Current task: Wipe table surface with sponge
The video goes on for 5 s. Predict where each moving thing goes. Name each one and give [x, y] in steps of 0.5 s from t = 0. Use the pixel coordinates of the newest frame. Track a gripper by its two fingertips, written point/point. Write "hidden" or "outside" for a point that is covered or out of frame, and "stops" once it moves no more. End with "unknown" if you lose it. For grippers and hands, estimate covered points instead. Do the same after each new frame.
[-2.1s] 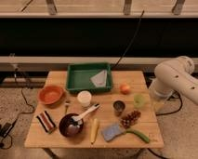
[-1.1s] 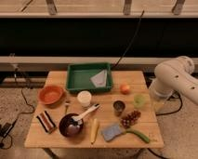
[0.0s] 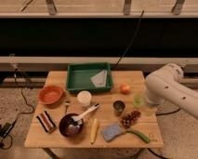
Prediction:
blue sponge: [113, 132] [113, 132] [113, 132] [113, 132] [113, 132] [112, 132] [113, 131] [117, 128] [120, 126] [119, 131] [116, 134]
bunch of red grapes: [131, 119] [131, 119] [131, 119] [131, 119] [131, 119] [131, 119] [131, 119] [134, 119] [137, 119] [138, 119] [139, 119]
robot's right gripper: [149, 116]/[144, 98] [136, 124]/[130, 106] [131, 129]/[124, 112] [127, 134]/[119, 118] [123, 136]/[114, 120] [120, 136]/[112, 120] [120, 138]/[112, 122] [119, 132]/[116, 127] [124, 124]/[124, 122] [130, 126]/[129, 124] [122, 131]/[122, 130]

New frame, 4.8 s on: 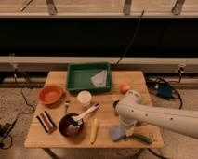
blue sponge: [119, 133] [113, 131] [110, 124] [116, 123] [121, 126] [119, 132] [111, 131] [108, 125] [113, 122] [121, 126] [121, 135]
metal cup: [119, 108] [119, 108] hidden hidden [124, 106] [124, 106] hidden hidden hidden hidden hidden
robot's right gripper: [126, 129]/[126, 128] [119, 131]/[118, 130] [115, 123]/[115, 122] [119, 120]/[118, 118] [127, 122]/[126, 121] [126, 130]/[125, 128] [116, 130]/[116, 128] [112, 124]/[111, 123] [116, 119]/[116, 118] [124, 122]/[124, 121] [127, 132]/[126, 131]

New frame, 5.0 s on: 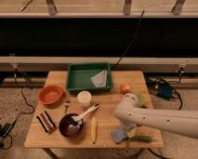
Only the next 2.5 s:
blue sponge: [121, 135] [113, 134] [108, 127] [109, 118] [117, 118] [118, 123]
metal cup: hidden [126, 106] hidden [126, 106] [135, 108] hidden
robot's right gripper: [127, 132]/[126, 131] [119, 132]/[118, 131] [113, 126]/[113, 125] [113, 118]/[112, 117] [123, 120]/[118, 110] [128, 131]/[120, 113]

